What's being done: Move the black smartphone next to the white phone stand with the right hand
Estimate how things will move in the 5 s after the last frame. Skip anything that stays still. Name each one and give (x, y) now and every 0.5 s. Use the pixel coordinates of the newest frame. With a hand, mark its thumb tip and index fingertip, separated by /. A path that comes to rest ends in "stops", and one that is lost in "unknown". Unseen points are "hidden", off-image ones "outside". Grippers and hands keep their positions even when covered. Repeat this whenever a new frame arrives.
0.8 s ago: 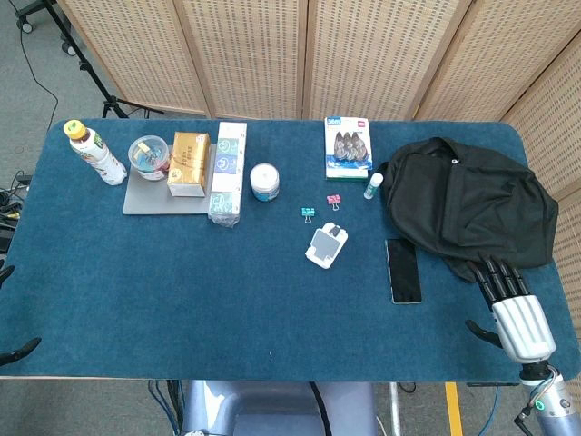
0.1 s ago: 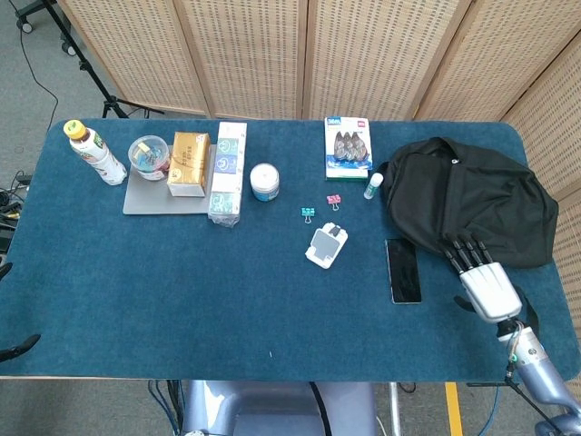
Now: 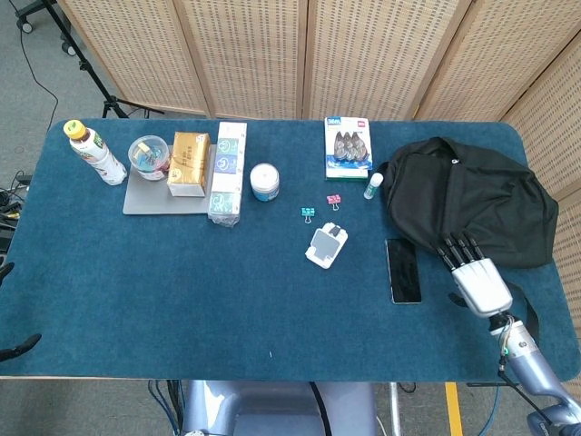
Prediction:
black smartphone: (403, 271) (403, 271) (403, 271) (394, 269) (387, 267) (386, 267) (386, 266) (382, 266) (381, 266) (393, 264) (389, 256)
left robot hand: (40, 335)/(14, 263) (42, 336)/(16, 263) (42, 336)/(16, 263) (42, 335)/(16, 263) (43, 334)/(17, 263) (44, 331)/(19, 260) (45, 328)/(21, 258) (48, 326)/(25, 256) (50, 326)/(27, 257) (49, 327)/(27, 257) (46, 328)/(23, 258)
right robot hand: (449, 295)/(438, 248) (442, 296)/(420, 255) (424, 296)/(403, 263) (403, 297)/(376, 253) (383, 297)/(357, 252) (387, 288)/(364, 257) (389, 282)/(369, 262) (382, 283)/(361, 263) (381, 284)/(360, 263) (392, 285)/(372, 263) (389, 279)/(365, 261)

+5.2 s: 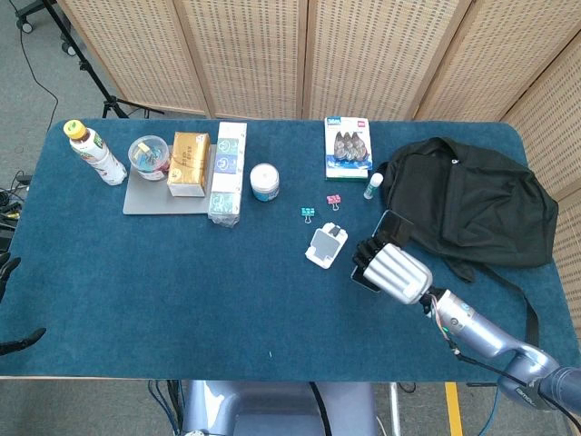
black smartphone: (382, 251) (348, 229) (323, 228) (338, 223) (336, 228) (333, 237) stops
right robot hand: (384, 274)/(357, 260) (361, 252)/(338, 224) (340, 243)/(311, 225) (352, 240)/(326, 220) (351, 243)/(325, 227) (350, 251)/(323, 236) (350, 252)/(324, 237) (350, 257)/(329, 241) (348, 261)/(327, 243) (350, 254)/(327, 227) (356, 242)/(330, 205)

